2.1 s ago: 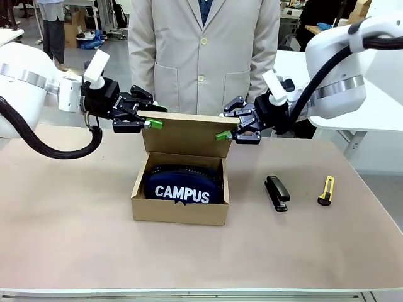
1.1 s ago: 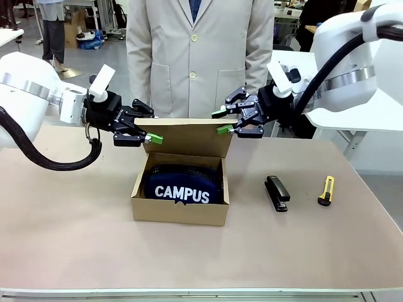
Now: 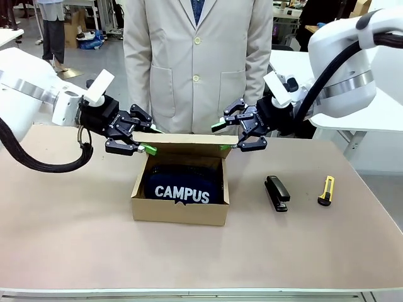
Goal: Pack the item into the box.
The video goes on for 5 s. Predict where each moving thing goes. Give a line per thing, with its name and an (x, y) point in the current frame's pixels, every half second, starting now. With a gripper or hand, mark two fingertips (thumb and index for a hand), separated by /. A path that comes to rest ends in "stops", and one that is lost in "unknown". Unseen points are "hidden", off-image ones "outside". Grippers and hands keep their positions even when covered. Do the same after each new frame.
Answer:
brown cardboard box: (183, 179) (182, 183) (181, 189) stops
hand on the left: outside outside (150, 139)/(145, 147) (149, 138)/(144, 146) (146, 138)/(141, 146) (143, 138)/(138, 146) (141, 138)/(136, 146) outside outside outside outside
hand on the right: outside outside (239, 137)/(242, 144) (238, 137)/(241, 144) (235, 136)/(238, 144) (233, 135)/(236, 143) (230, 135)/(234, 143) outside outside outside (230, 135)/(234, 143)
robot's left gripper: (151, 154)/(163, 132) (146, 157)/(160, 132) (103, 180)/(132, 153) (89, 155)/(122, 126) (129, 141)/(144, 119) (159, 154)/(166, 135) (161, 166)/(168, 144) (161, 175)/(168, 152) (159, 177)/(168, 153) (140, 153)/(153, 125) (109, 145)/(124, 135)
robot's right gripper: (212, 123)/(225, 151) (216, 131)/(231, 159) (237, 140)/(257, 167) (240, 122)/(256, 148) (226, 132)/(242, 156) (210, 133)/(214, 153) (203, 145)/(207, 162) (205, 157)/(208, 174) (205, 156)/(208, 175) (228, 131)/(233, 152) (259, 132)/(266, 143)

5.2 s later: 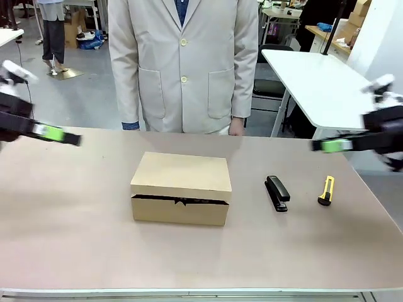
brown cardboard box: (181, 189) (181, 189) (181, 189) (181, 189) (181, 189) (191, 169) (193, 162) (195, 166) (196, 167) stops
hand on the left: outside (142, 140)/(137, 147) (149, 139)/(144, 147) (153, 128)/(149, 131) (133, 150)/(132, 175) (208, 113)/(198, 128) (125, 140)/(134, 157) (156, 141)/(159, 155) (170, 138)/(165, 144) (175, 139)/(171, 144) (182, 139)/(177, 144)
hand on the right: (230, 135)/(234, 143) (230, 136)/(234, 143) (235, 136)/(239, 143) (232, 132)/(237, 136) (237, 153)/(236, 178) (193, 174)/(191, 191) (230, 123)/(235, 142) (221, 139)/(232, 150) (220, 147)/(237, 157) (216, 147)/(231, 159) (212, 144)/(221, 159)
robot's left gripper: (65, 137)/(84, 140) (0, 133)/(15, 158) (15, 131)/(29, 155) stops
robot's right gripper: (307, 145)/(319, 146) outside (390, 159)/outside stops

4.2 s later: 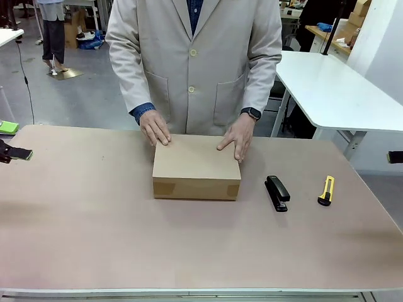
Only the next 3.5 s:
hand on the left: (170, 138)/(167, 143) (178, 139)/(173, 144) (185, 139)/(180, 145) (190, 137)/(182, 144) (193, 135)/(184, 144) (181, 115)/(178, 121) (161, 132)/(157, 139) (149, 140)/(144, 147)
hand on the right: (219, 148)/(237, 159) (214, 146)/(227, 159) (210, 143)/(217, 159) (208, 141)/(212, 154) (206, 138)/(209, 147) (212, 119)/(216, 125) (228, 132)/(231, 139) (230, 136)/(234, 144)

